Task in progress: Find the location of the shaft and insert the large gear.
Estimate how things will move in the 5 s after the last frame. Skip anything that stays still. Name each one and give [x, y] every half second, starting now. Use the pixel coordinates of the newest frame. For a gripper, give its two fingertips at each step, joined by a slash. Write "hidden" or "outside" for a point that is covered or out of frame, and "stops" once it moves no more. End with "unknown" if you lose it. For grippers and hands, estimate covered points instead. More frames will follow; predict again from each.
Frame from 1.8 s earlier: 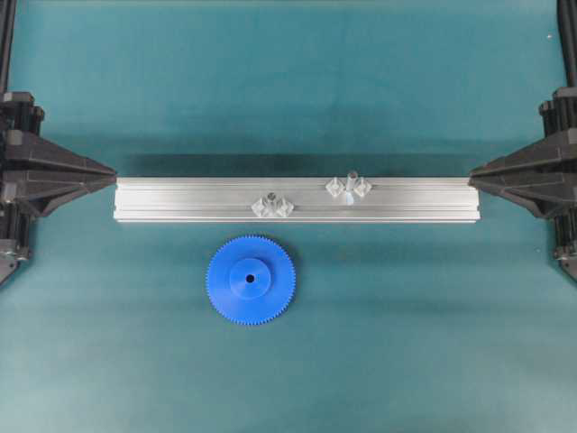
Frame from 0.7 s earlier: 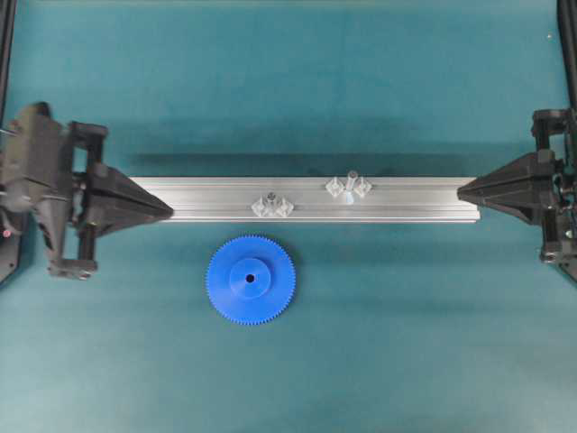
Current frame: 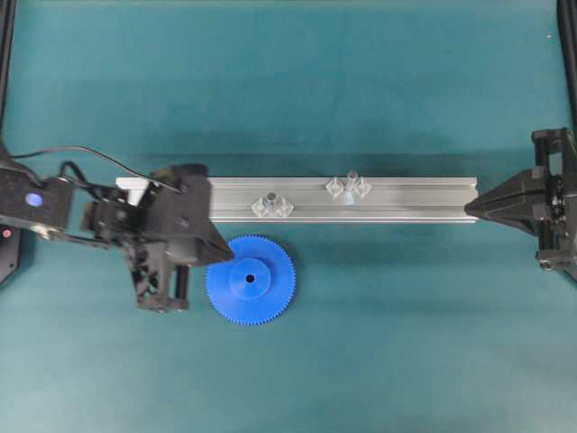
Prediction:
left gripper: [234, 253]/[233, 258] [246, 261]/[245, 266] [252, 266]/[252, 272] [256, 266]/[255, 273] [257, 261]/[254, 282] [258, 247]/[252, 299] [257, 248]/[251, 300] [256, 250]/[250, 300] [255, 253]/[249, 300] [254, 257]/[248, 300] [254, 259]/[249, 299]

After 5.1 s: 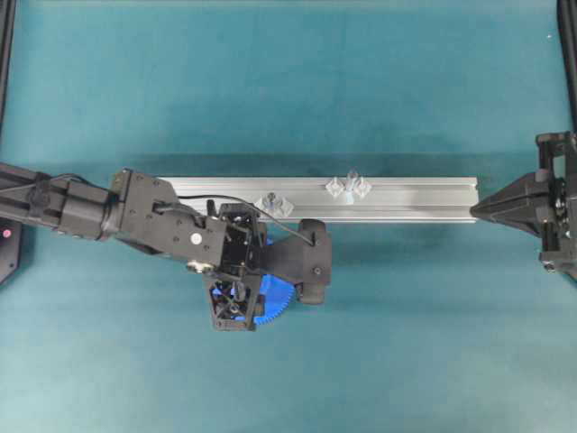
large blue gear: [252, 280] [266, 273] [286, 252] [310, 225] [330, 206] [346, 191] [358, 176] [354, 174] stops
left gripper: [254, 260]/[249, 299] [268, 252]/[263, 292] [288, 230]/[283, 272] [312, 204]/[308, 245] [331, 185]/[328, 226] [348, 169]/[344, 211] [360, 154]/[356, 195] [356, 152]/[353, 194] stops

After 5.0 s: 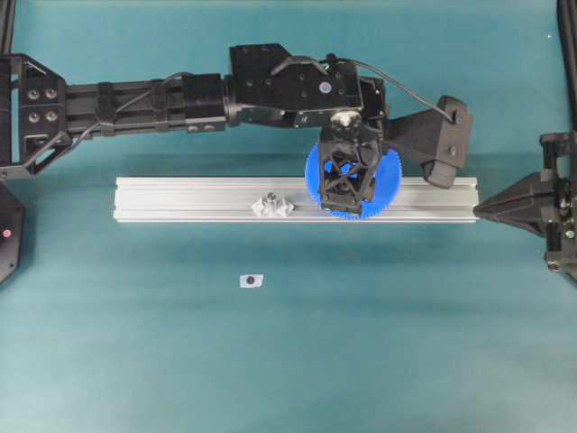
left gripper: [355, 149]/[352, 190] [355, 150]/[352, 191] [355, 150]/[352, 192] [356, 150]/[353, 193] [359, 149]/[355, 194] [357, 146]/[353, 195] [355, 144]/[351, 197] [352, 142]/[349, 198] [350, 138]/[346, 195] [348, 135]/[344, 193] [349, 143]/[345, 200]

